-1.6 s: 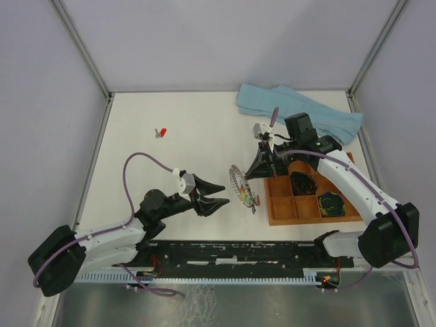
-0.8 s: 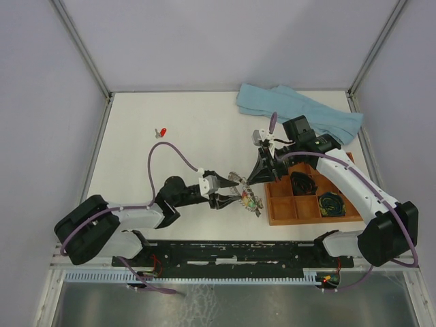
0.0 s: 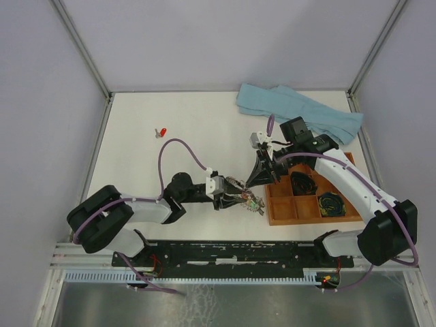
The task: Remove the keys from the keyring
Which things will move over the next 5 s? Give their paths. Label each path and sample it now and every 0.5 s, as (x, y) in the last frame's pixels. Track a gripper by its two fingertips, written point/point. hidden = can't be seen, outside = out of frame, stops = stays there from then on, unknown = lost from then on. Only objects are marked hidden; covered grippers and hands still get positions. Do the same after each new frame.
large metal keyring with clips and keys: (246, 194) (244, 194) (242, 195) (242, 197) (243, 199) (244, 200) (243, 200) (241, 196) (241, 196) (239, 199) (239, 184)
key with red tag: (245, 198) (243, 198) (241, 199) (240, 201) (240, 203) (239, 205) (237, 206) (234, 207) (233, 207) (233, 198) (234, 183)
robot's left gripper: (246, 194)/(247, 200) (247, 198)/(246, 206) (244, 199)/(243, 207) (241, 199)/(241, 206) (242, 200)/(241, 204) (243, 202)/(243, 203) (241, 204)/(241, 204) (237, 204)/(237, 204) (238, 203)/(238, 203) (237, 190)/(237, 190) (239, 176)/(239, 176)
robot's right gripper: (246, 185)/(246, 185) (246, 185)/(246, 185) (244, 187)/(244, 187) (244, 189)/(244, 189) (243, 191)/(243, 191) (243, 191)/(243, 191) (243, 190)/(243, 190) (242, 186)/(242, 186) (242, 183)/(242, 183) (241, 181)/(241, 173) (249, 184)/(247, 171)

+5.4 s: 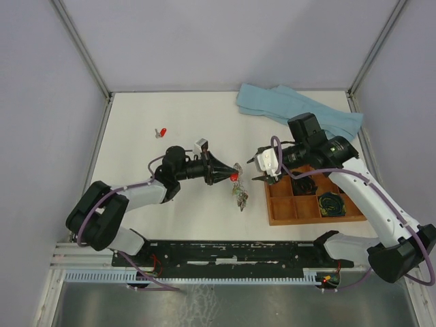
large metal keyring with clips and keys: (239, 187) (235, 185) (237, 187) (244, 188) (240, 187) (241, 186) (243, 189) (242, 196) (240, 201) (240, 203) (240, 205)
robot's left gripper: (237, 172)/(237, 172) (238, 170)/(238, 170) (238, 169)/(238, 169) (238, 170)/(238, 170) (237, 172)/(237, 164) (224, 174)/(223, 171) (217, 174)/(223, 188) (230, 167)/(235, 181) (238, 169)/(240, 184) (244, 175)/(244, 186) (245, 179)/(245, 187)
robot's right gripper: (253, 178)/(248, 163) (246, 181)/(239, 166) (239, 179)/(235, 170) (235, 173)/(235, 173) (235, 168)/(235, 168) (241, 165)/(241, 165) (239, 170)/(239, 170) (241, 177)/(241, 177) (241, 179)/(241, 179) (240, 182)/(240, 182) (239, 183)/(239, 183)

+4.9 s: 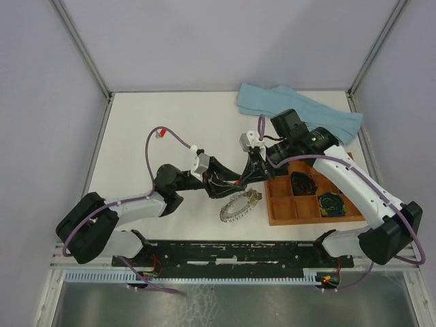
large metal keyring with clips and keys: (240, 205) (241, 204) (242, 203) (243, 198) (243, 191) (239, 185) (240, 183) (242, 179) (238, 183) (240, 194) (243, 201)
key with red tag: (238, 183) (237, 180) (236, 178) (237, 174) (238, 168) (236, 162) (236, 158) (237, 155) (234, 161) (232, 171) (234, 175)
robot's left gripper: (245, 178)/(245, 187) (244, 183)/(244, 186) (244, 182)/(244, 182) (245, 179)/(245, 179) (242, 173)/(242, 173) (241, 167)/(241, 167) (242, 166)/(242, 166) (244, 162)/(244, 162) (241, 166)/(241, 166) (237, 178)/(237, 178) (240, 181)/(240, 181)
robot's right gripper: (239, 183)/(239, 183) (239, 182)/(239, 182) (238, 178)/(238, 178) (240, 175)/(239, 169) (249, 165)/(248, 157) (252, 175)/(251, 166) (255, 179)/(253, 169) (253, 178)/(252, 170) (256, 172)/(254, 163) (252, 173)/(251, 165) (248, 186)/(246, 177)

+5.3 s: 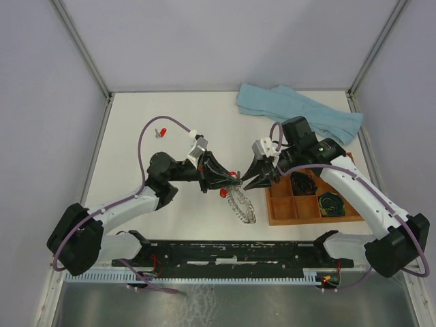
large metal keyring with clips and keys: (240, 203) (234, 202) (234, 194) (234, 186) (237, 181) (233, 175) (239, 177) (240, 178) (240, 180) (241, 184) (241, 189)
key with red tag: (234, 175) (234, 174) (233, 166) (232, 158) (230, 151) (229, 150) (232, 151) (229, 153) (226, 155) (232, 174) (236, 186)
robot's left gripper: (240, 181)/(240, 181) (240, 181)/(240, 181) (238, 168)/(238, 168) (238, 158)/(238, 158) (235, 156)/(235, 156) (235, 155)/(235, 155) (239, 156)/(239, 156) (239, 156)/(239, 156) (233, 159)/(233, 159) (223, 166)/(229, 165) (223, 180)/(231, 192)
robot's right gripper: (244, 188)/(241, 180) (243, 189)/(240, 182) (257, 185)/(254, 177) (248, 192)/(246, 185) (245, 184)/(243, 178) (242, 178)/(242, 171) (239, 171)/(240, 165) (239, 167)/(239, 167) (241, 170)/(241, 170) (243, 175)/(243, 175) (246, 182)/(246, 182)

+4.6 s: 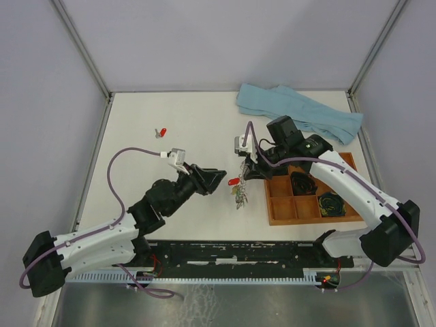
large metal keyring with clips and keys: (241, 185) (241, 191) (247, 193) (246, 195) (243, 196) (239, 193) (235, 184) (236, 183) (241, 184) (251, 187) (255, 195)
key with red tag: (234, 181) (236, 189) (239, 194) (239, 196) (236, 197) (232, 192) (231, 182) (232, 180) (235, 183) (242, 188) (248, 195)
robot's left gripper: (218, 169)/(225, 171) (229, 179)/(235, 191) (239, 183)/(242, 188) (243, 184)/(245, 187) (245, 187)/(245, 187) (236, 184)/(236, 184) (235, 173)/(235, 173) (237, 170)/(237, 170) (237, 170)/(237, 171) (229, 176)/(234, 188) (244, 189)/(246, 196)
robot's right gripper: (244, 178)/(244, 178) (247, 185)/(247, 185) (248, 188)/(248, 188) (247, 188)/(247, 188) (247, 189)/(247, 189) (250, 182)/(248, 174) (243, 174)/(242, 167) (240, 173)/(239, 170) (240, 173)/(240, 173) (253, 184)/(253, 184) (260, 188)/(260, 188)

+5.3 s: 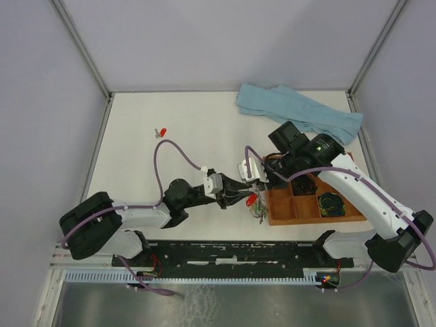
large metal keyring with clips and keys: (258, 200) (258, 198) (259, 200) (251, 194) (240, 183) (236, 175) (233, 175) (230, 180) (244, 185) (258, 191) (254, 193)
key with red tag: (252, 199) (251, 198) (251, 198) (243, 196) (232, 185) (227, 177) (227, 177) (226, 181) (238, 180) (251, 187) (253, 194)
robot's left gripper: (253, 187)/(254, 191) (256, 188)/(256, 191) (259, 191)/(259, 191) (248, 193)/(248, 193) (230, 172)/(230, 172) (229, 165)/(229, 165) (229, 163)/(229, 163) (225, 163)/(227, 167) (221, 172)/(226, 183) (236, 178)/(241, 189) (247, 178)/(250, 185)
robot's right gripper: (260, 189)/(260, 189) (260, 190)/(260, 190) (260, 190)/(260, 190) (259, 192)/(256, 180) (240, 172)/(237, 162) (236, 163)/(233, 157) (234, 164)/(232, 160) (234, 165)/(234, 165) (251, 171)/(251, 171) (258, 179)/(258, 179) (257, 181)/(257, 181)

